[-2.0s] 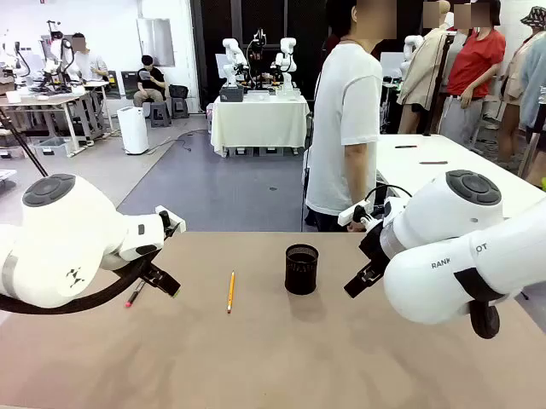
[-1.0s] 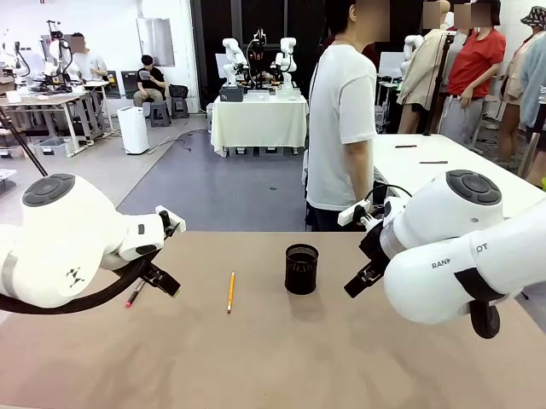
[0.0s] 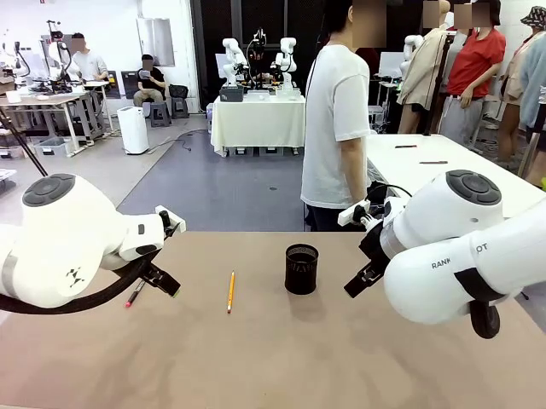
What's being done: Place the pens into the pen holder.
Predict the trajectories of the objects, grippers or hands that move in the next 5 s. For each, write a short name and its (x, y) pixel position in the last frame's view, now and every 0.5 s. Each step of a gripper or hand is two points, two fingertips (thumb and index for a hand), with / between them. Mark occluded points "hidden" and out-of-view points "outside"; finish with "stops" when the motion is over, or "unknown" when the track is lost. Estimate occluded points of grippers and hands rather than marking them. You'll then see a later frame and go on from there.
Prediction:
hand on the left: (368, 218)/(364, 223) (374, 217)/(370, 222) (376, 218)/(373, 223) (375, 218)/(372, 223) (374, 216)/(370, 222) (375, 216)/(371, 222) (375, 216)/(372, 222) (378, 211)/(374, 218) (379, 210)/(374, 216) stops
robot's left gripper: (174, 293)/(147, 276) (184, 301)/(160, 284) (175, 287)/(154, 272) (180, 291)/(158, 275) (181, 265)/(164, 250) (152, 229)/(141, 214) (122, 199)/(112, 186) (102, 186)/(92, 175) (92, 179)/(86, 167) stops
robot's right gripper: (376, 272)/(349, 293) (395, 270)/(369, 295) (402, 271)/(375, 298) (401, 273)/(374, 298) (366, 254)/(337, 268) (394, 203)/(372, 215) (441, 180)/(424, 189) (456, 165)/(441, 174) (472, 138)/(459, 144) stops

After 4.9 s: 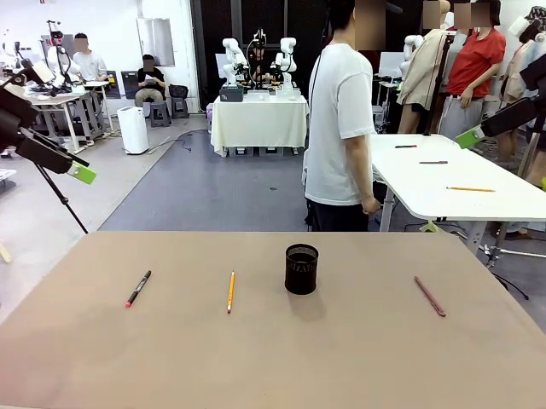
black marker with red ends: (406, 147) (406, 147) (406, 147) (406, 145) (408, 137) (400, 131) (396, 133) (402, 136) (406, 149) (411, 151) (408, 142)
brown pen: (433, 163) (433, 163) (433, 163) (433, 163) (433, 163) (433, 163) (433, 163) (433, 163) (433, 163) (429, 150) (409, 141)
hand on the left: (381, 206)/(375, 212) (380, 205)/(375, 212) (372, 209)/(368, 215) (369, 207)/(365, 214) (376, 197)/(373, 204) (394, 139)/(397, 147) (395, 130)/(399, 136) (401, 134)/(405, 140) (407, 146)/(411, 153) (414, 149)/(418, 155) (412, 141)/(415, 147)
hand on the right: outside outside (381, 143)/(388, 143) (400, 143)/(406, 143) (404, 137)/(410, 136) (396, 129)/(400, 130) (390, 130)/(394, 133) (395, 132)/(399, 135) (421, 155)/(427, 157) (423, 150)/(430, 151) (404, 138)/(409, 141)
robot's left gripper: (92, 178)/(86, 167) (92, 179)/(87, 167) (124, 194)/(108, 186) (191, 235)/(161, 225) (207, 250)/(177, 237) (209, 254)/(179, 242) (235, 270)/(204, 264) (246, 278)/(214, 274) (246, 278)/(214, 276) (244, 283)/(215, 281) (236, 284)/(223, 283)

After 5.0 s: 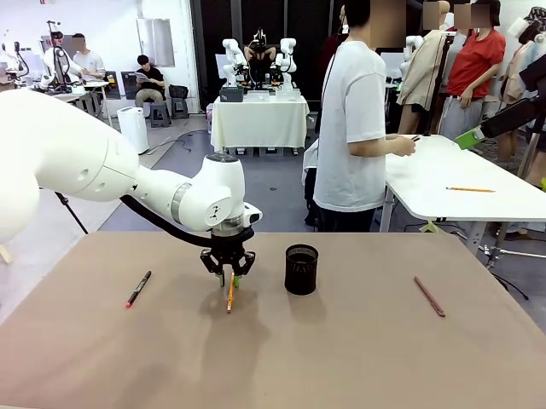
yellow pencil: (231, 291) (232, 287) (249, 248) (273, 195) (283, 178) (292, 179) (300, 198) (306, 216) (304, 235) (304, 251) (305, 257)
black marker with red ends: (408, 142) (405, 142) hidden hidden hidden (389, 128) (386, 130) (380, 134) (363, 148) (344, 160) (329, 170)
brown pen: (409, 141) (404, 142) hidden hidden hidden (388, 128) (385, 130) (380, 135) (363, 149) (347, 161) (342, 171)
yellow pencil: (471, 189) (471, 189) (471, 189) (473, 191) (425, 155) (387, 128) (385, 129) (380, 133) (364, 145) (348, 158) (342, 170)
hand on the left: (412, 141)/(415, 147) (411, 141)/(414, 147) (439, 166)/(444, 167) (468, 193)/(477, 190) (426, 156)/(431, 158) (393, 129)/(397, 134) (393, 131)/(397, 136) (389, 134)/(393, 139) (369, 146)/(373, 151) (347, 156)/(351, 162) (322, 164)/(328, 171)
hand on the right: (404, 138)/(409, 141) (400, 139)/(406, 142) outside outside outside (385, 126)/(390, 128) (383, 127)/(387, 130) (377, 131)/(383, 134) (362, 143)/(367, 148) (347, 156)/(349, 163) (340, 167)/(335, 176)
robot's left gripper: (236, 284)/(223, 283) (232, 284)/(229, 283) (252, 243)/(249, 243) (277, 181)/(275, 182) (289, 157)/(288, 157) (291, 162)/(290, 161) (306, 193)/(304, 192) (308, 205)/(307, 204) (315, 219)/(310, 217) (315, 220)/(301, 214) (288, 204)/(270, 197)

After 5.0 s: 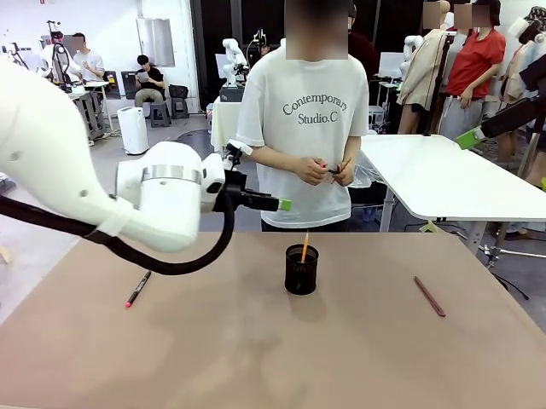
black marker with red ends: (329, 170) (287, 189) (288, 245) (297, 261) stops
brown pen: (342, 171) (363, 184) (363, 187) (340, 184) (318, 178) (315, 185) (308, 213) (302, 240) (296, 262) stops
yellow pencil: (342, 170) (364, 181) (368, 183) (347, 176) (331, 173) (334, 178) (338, 178) (341, 179) (339, 180) (312, 183) (301, 212)
hand on the left: (322, 164)/(328, 171) (280, 174)/(280, 181) (282, 225)/(288, 233) (288, 214)/(297, 220) (315, 165)/(318, 172) (311, 166)/(316, 173) (315, 167)/(317, 177) (319, 169)/(318, 181) (318, 170)/(316, 183) (302, 167)/(300, 175) (289, 172)/(292, 179)
hand on the right: (340, 167)/(335, 176) (362, 179)/(357, 187) (365, 179)/(359, 187) (344, 176)/(338, 184) (326, 173)/(321, 179) (328, 176)/(324, 183) (332, 176)/(328, 183) (336, 176)/(331, 183) (340, 178)/(337, 186) (347, 188)/(348, 201) (351, 204)/(353, 215)
robot's left gripper: (288, 204)/(270, 197) (242, 200)/(230, 192) (193, 181)/(183, 170) (165, 171)/(153, 160) (172, 175)/(160, 163) (161, 194)/(146, 184) (144, 240)/(117, 232) (143, 260)/(114, 251) (141, 258)/(112, 250) (139, 270)/(109, 260) (149, 279)/(119, 271)

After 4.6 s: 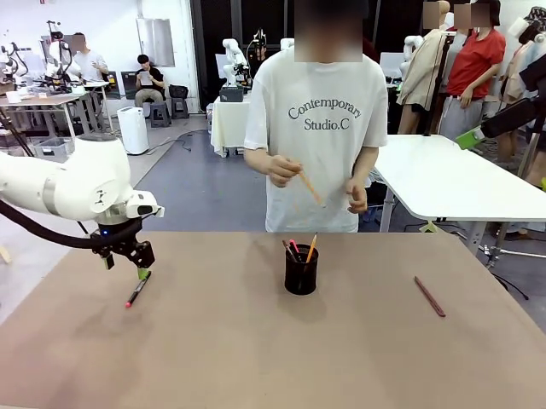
black marker with red ends: (138, 289) (138, 289) (138, 289) (138, 289) (138, 288) (138, 288) (146, 267) (147, 256) (153, 238) (164, 214) (174, 190)
yellow pencil: (307, 183) (299, 219) (291, 256) stops
hand on the left: (299, 166)/(297, 174) (287, 173)/(291, 181) (275, 180)/(286, 187) (292, 178)/(289, 187) (259, 217)/(255, 224) outside outside outside outside outside outside
hand on the right: (349, 190)/(350, 204) (351, 208)/(354, 218) (353, 226)/(358, 233) (350, 228)/(353, 234) outside outside outside outside outside outside outside
robot's left gripper: (140, 276)/(110, 266) (150, 279)/(120, 271) (156, 282)/(128, 274) (154, 284)/(134, 278) (148, 281)/(142, 279) (148, 281)/(144, 280) (155, 257)/(152, 257) (159, 240)/(158, 240) (161, 240)/(160, 240) (170, 203)/(170, 203) (177, 173)/(177, 171)

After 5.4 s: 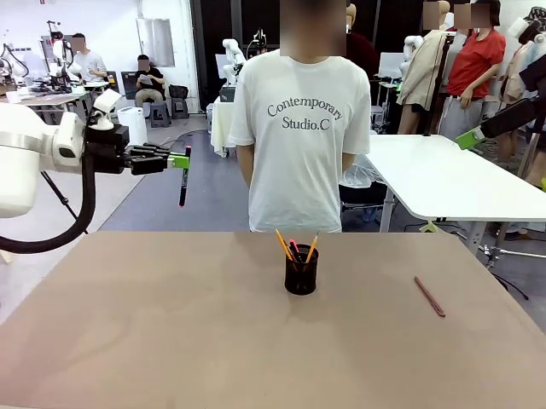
black marker with red ends: (185, 176) (195, 181) (206, 186) (244, 193) (283, 200) (307, 207) (309, 221) (310, 236) (308, 253) (307, 263) (307, 263)
robot's left gripper: (188, 163)/(189, 161) (188, 163)/(189, 161) (210, 173)/(211, 172) (278, 197)/(278, 194) (303, 190)/(302, 188) (309, 193)/(309, 191) (313, 208)/(312, 206) (315, 221)/(314, 219) (316, 222)/(315, 218) (316, 225)/(312, 212) (314, 228)/(309, 210)

